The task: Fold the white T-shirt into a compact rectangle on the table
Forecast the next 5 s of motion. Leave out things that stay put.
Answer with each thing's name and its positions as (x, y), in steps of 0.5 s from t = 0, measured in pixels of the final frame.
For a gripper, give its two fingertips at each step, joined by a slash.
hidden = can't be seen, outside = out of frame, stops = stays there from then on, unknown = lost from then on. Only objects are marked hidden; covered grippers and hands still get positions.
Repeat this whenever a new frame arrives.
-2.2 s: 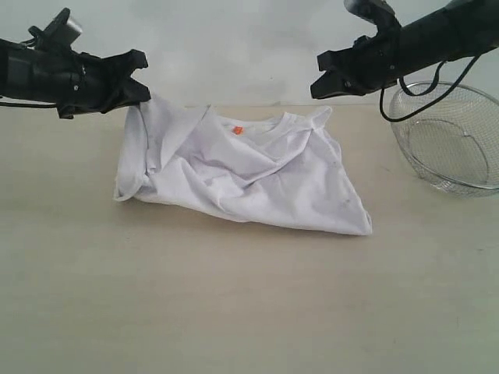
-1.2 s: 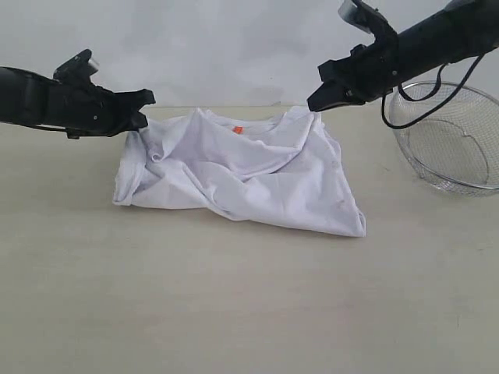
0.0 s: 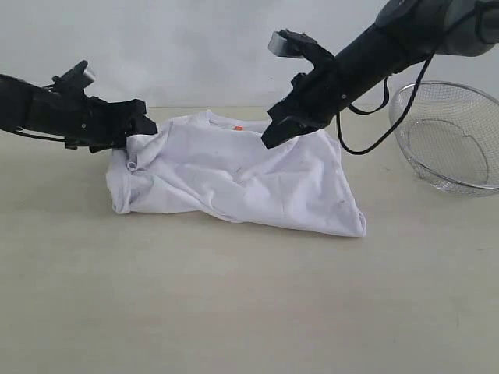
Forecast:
robot's left gripper: (134, 141)/(159, 128) (116, 92)/(135, 86) (139, 114)/(141, 114) (160, 155)/(162, 155) (164, 155)/(167, 155) (165, 154)/(167, 154) (167, 151)/(169, 151) (167, 151)/(169, 150) (157, 162)/(159, 162) (152, 220)/(155, 220) (142, 192)/(145, 193)
robot's right gripper: (264, 142)/(264, 142) (269, 147)/(269, 147) (283, 177)/(283, 177) (313, 163)/(331, 155) (318, 153)/(332, 148) (312, 157)/(336, 149) (329, 150)/(329, 150) (332, 152)/(356, 144) (355, 135)/(356, 135) (308, 167)/(308, 167) (306, 178)/(307, 177)

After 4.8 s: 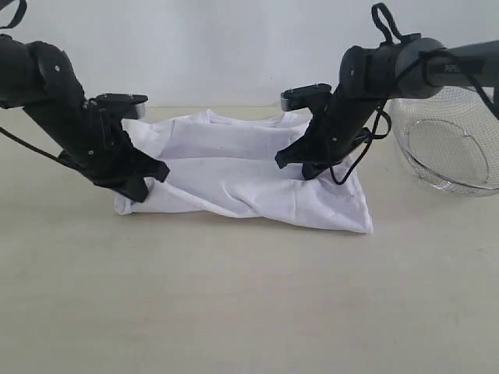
white T-shirt: (244, 171) (243, 171) (242, 171) (242, 171) (241, 172) (241, 172) (239, 174) (235, 174) stops
robot's left gripper: (141, 197)/(144, 198) (115, 195)/(118, 195) (71, 192)/(73, 193) (125, 200)/(128, 200) (109, 213)/(111, 214) (109, 213)/(112, 214) (104, 212)/(107, 213) (69, 214)/(72, 215) (30, 161)/(33, 162) (116, 179)/(118, 179) (122, 195)/(124, 195)
robot's right gripper: (307, 178)/(307, 178) (306, 177)/(306, 177) (307, 176)/(307, 176) (307, 176)/(307, 176) (314, 176)/(314, 176) (337, 183)/(338, 183) (337, 218)/(337, 218) (347, 218)/(347, 217) (350, 213)/(350, 213) (346, 163)/(346, 163) (319, 182)/(319, 182)

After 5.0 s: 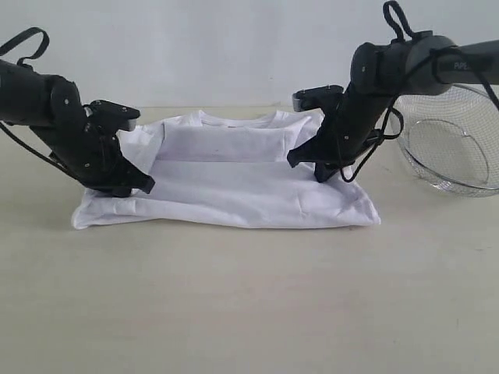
white T-shirt: (232, 175) (230, 175) (229, 175) (230, 175) (240, 219) (240, 239) (237, 249) stops
robot's left gripper: (122, 195)/(124, 195) (59, 185)/(61, 185) (107, 160)/(109, 161) (119, 199)/(121, 199) (125, 247)/(127, 247) (114, 270)/(117, 270) (112, 201)/(115, 201) (90, 168)/(92, 168) (130, 193)/(133, 191) (147, 211)/(163, 205) (178, 210)/(179, 209)
robot's right gripper: (319, 182)/(319, 182) (321, 185)/(321, 185) (324, 186)/(324, 186) (325, 189)/(325, 189) (348, 233)/(349, 233) (356, 239)/(356, 239) (313, 216)/(313, 216) (317, 220)/(317, 220) stops

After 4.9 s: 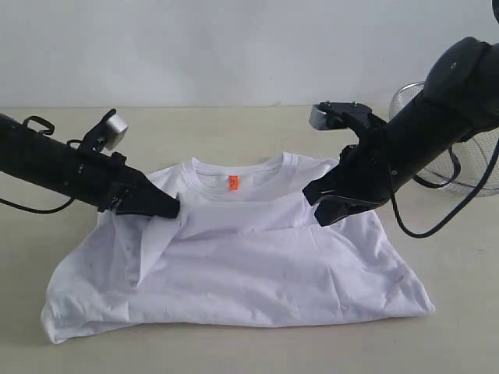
white T-shirt: (237, 250) (237, 250) (236, 247) (230, 239) (227, 236) (235, 238) (241, 239) stops
robot's left gripper: (178, 214)/(179, 214) (166, 255)/(167, 255) (176, 195)/(178, 196) (139, 149)/(141, 150) (136, 151)/(168, 156) (147, 129)/(150, 129) (150, 253)/(153, 254) (134, 290)/(136, 290) (131, 281)/(134, 282) (130, 277)/(132, 277) (130, 277)/(132, 277)
robot's right gripper: (317, 220)/(317, 220) (318, 211)/(318, 211) (318, 201)/(318, 201) (318, 201)/(318, 201) (327, 251)/(327, 251) (354, 266)/(354, 266) (332, 134)/(332, 134) (278, 148)/(278, 148) (276, 183)/(276, 183) (282, 162)/(283, 162) (291, 208)/(291, 208)

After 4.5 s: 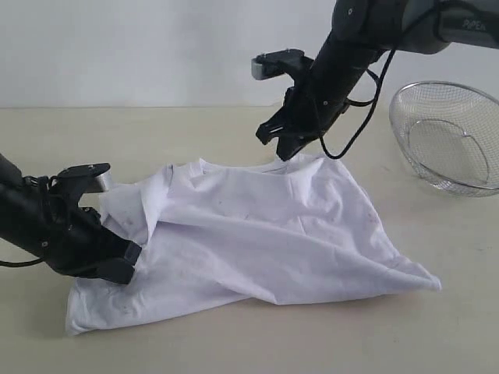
robot's right gripper: (281, 158)/(281, 158) (291, 206)/(291, 206) (307, 230)/(307, 230) (321, 226)/(321, 226) (297, 136)/(316, 127) (299, 177)/(314, 171) (311, 142)/(311, 142) (318, 270)/(319, 270) (305, 271)/(333, 258) (284, 213)/(303, 206) (259, 255)/(275, 246)

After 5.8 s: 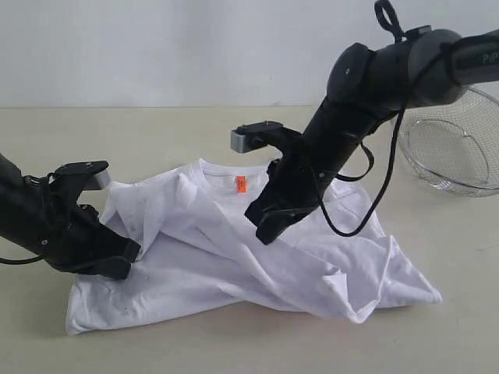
robot's right gripper: (260, 239)/(260, 239) (268, 211)/(269, 211) (260, 257)/(269, 252) (250, 260)/(259, 254) (256, 273)/(257, 272) (253, 218)/(253, 218) (248, 237)/(268, 223) (245, 264)/(261, 255) (246, 268)/(246, 268) (243, 280)/(254, 273) (215, 250)/(215, 250)

